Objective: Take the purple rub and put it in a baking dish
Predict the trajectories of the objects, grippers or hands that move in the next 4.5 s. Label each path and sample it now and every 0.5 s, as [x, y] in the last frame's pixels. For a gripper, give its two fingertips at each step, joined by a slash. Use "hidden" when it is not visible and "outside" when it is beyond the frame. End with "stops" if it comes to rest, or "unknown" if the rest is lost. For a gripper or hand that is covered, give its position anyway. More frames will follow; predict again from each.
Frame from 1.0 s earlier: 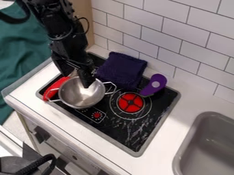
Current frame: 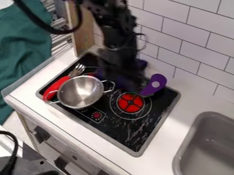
purple toy eggplant: [155, 85] [155, 85] [155, 85] [155, 85] [154, 85] [153, 79] [121, 65] [93, 63] [81, 71] [78, 74]
black robot gripper: [109, 82]/[132, 91] [127, 82]/[148, 93] [139, 82]/[159, 93] [139, 85]/[158, 95] [138, 90]/[154, 99] [141, 81]/[154, 90] [110, 70]/[120, 79] [82, 72]/[91, 79] [70, 79]/[79, 86] [67, 82]/[77, 90]

